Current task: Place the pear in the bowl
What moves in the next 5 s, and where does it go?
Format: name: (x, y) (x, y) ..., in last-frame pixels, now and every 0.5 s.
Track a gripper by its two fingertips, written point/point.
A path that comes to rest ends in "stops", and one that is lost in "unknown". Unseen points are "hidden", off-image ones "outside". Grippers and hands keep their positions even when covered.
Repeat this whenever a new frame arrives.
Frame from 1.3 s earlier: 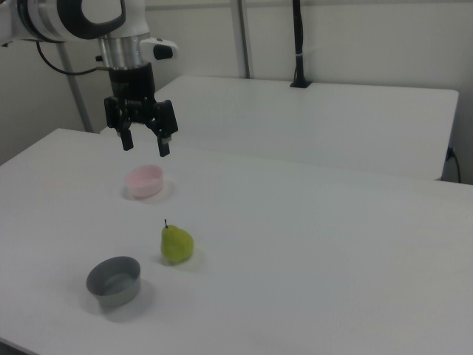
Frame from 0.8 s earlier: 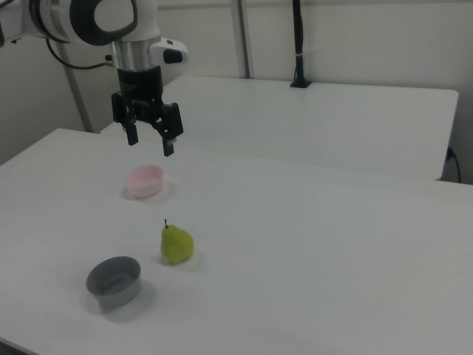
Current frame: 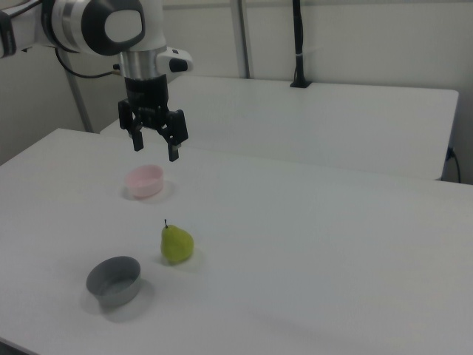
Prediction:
green pear: (177, 243) (177, 243) (177, 243) (177, 243) (177, 243) (177, 242) (176, 231) (171, 203) (166, 179) (159, 171) (151, 163)
gripper: (173, 160)/(141, 150) (175, 169)/(144, 161) (186, 203)/(154, 199) (186, 231)/(155, 228) (190, 242)/(158, 242) (190, 248)/(162, 248) (191, 243)/(164, 243) (184, 196)/(156, 197) (182, 185)/(154, 184) (185, 173)/(161, 169) (165, 166)/(145, 160)

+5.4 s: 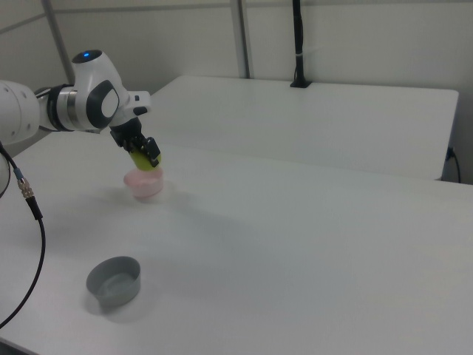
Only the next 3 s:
green pear: (146, 156) (142, 165) (139, 173) (141, 173) (144, 171) stops
gripper: (155, 165)/(136, 158) (153, 180)/(135, 173) (149, 184)/(132, 178) (150, 180)/(129, 172) (151, 161)/(130, 154) (152, 159)/(128, 153) (174, 153)/(147, 145)

